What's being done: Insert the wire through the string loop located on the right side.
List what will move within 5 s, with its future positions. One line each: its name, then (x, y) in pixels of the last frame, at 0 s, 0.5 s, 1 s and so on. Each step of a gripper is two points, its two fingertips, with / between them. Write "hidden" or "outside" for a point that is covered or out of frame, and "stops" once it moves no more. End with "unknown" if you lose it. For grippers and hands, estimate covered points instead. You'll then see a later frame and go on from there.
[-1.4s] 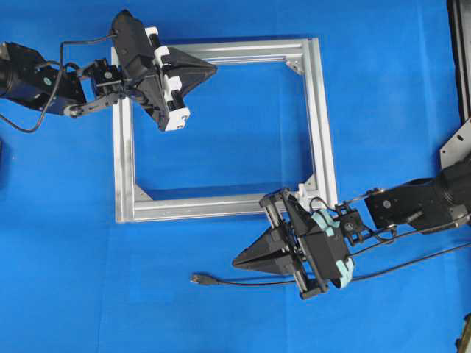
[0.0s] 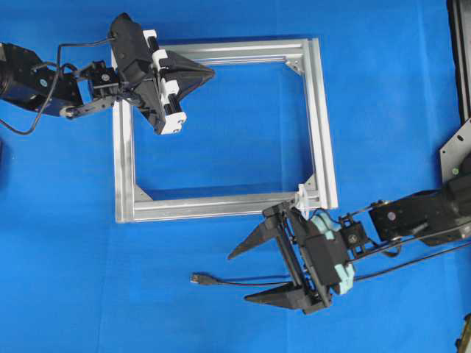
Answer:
black wire with USB plug: (330, 279) (330, 277) (330, 274) (330, 271) (330, 271) (328, 271) (329, 271) (331, 270) (334, 269) (337, 268) (354, 257)
right gripper: (227, 258)/(244, 298) (227, 265)/(239, 293) (227, 273)/(233, 289) (227, 280)/(227, 284) (228, 280)/(229, 284) (227, 281)/(228, 285) (229, 280)/(229, 284) (233, 279)/(234, 283) (238, 277)/(239, 281) (243, 276)/(244, 280) (276, 264)/(277, 267)

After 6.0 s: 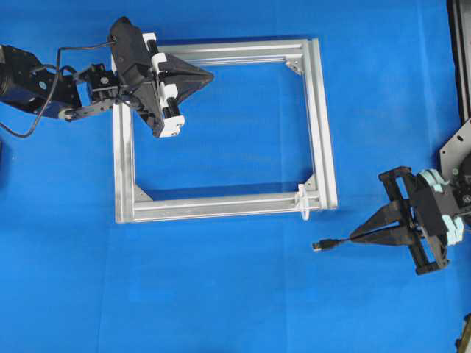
black wire with USB plug: (392, 232) (391, 208) (391, 201) (390, 200) (390, 200) (390, 200) (389, 199) (377, 202) (366, 204) stops
left gripper: (213, 74)/(213, 77) (213, 74)/(213, 77) (213, 74)/(213, 77) (213, 74)/(213, 77) (213, 74)/(213, 77) (213, 74)/(213, 77) (213, 74)/(213, 77) (213, 74)/(213, 77) (214, 81)/(214, 84) (218, 113)/(218, 116) (224, 161)/(224, 163)
right gripper: (350, 237)/(350, 240) (348, 211)/(348, 215) (348, 204)/(349, 207) (347, 202)/(348, 206) (347, 202)/(348, 205) (347, 201)/(348, 205) (346, 201)/(347, 205) (324, 200)/(324, 205) (303, 200)/(303, 205) stops

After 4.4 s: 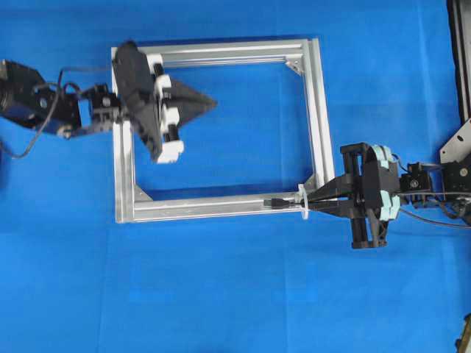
left gripper: (216, 101)/(216, 104) (222, 149)/(222, 152) (229, 197)/(229, 200) (261, 215)/(261, 218) (289, 204)/(289, 218) (288, 191)/(288, 226) (289, 187)/(289, 226) (288, 186)/(289, 224) stops

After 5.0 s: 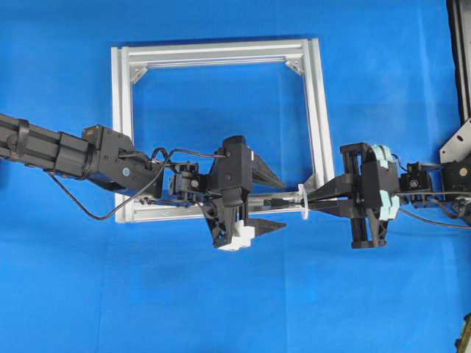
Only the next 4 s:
black wire with USB plug: (366, 204) (366, 204) (366, 205) (366, 205) (362, 205) (341, 209) (308, 212) (294, 209) (294, 205)
left gripper: (285, 186)/(286, 224) (286, 193)/(287, 219) (288, 200)/(288, 213) (288, 204)/(288, 210) (279, 203)/(279, 209) (236, 200)/(235, 206) (166, 196)/(164, 203) (131, 190)/(129, 206) (128, 183)/(127, 212)
right gripper: (303, 200)/(303, 205) (304, 199)/(305, 207) (305, 198)/(306, 209) (305, 189)/(307, 214) (304, 177)/(307, 221) stops

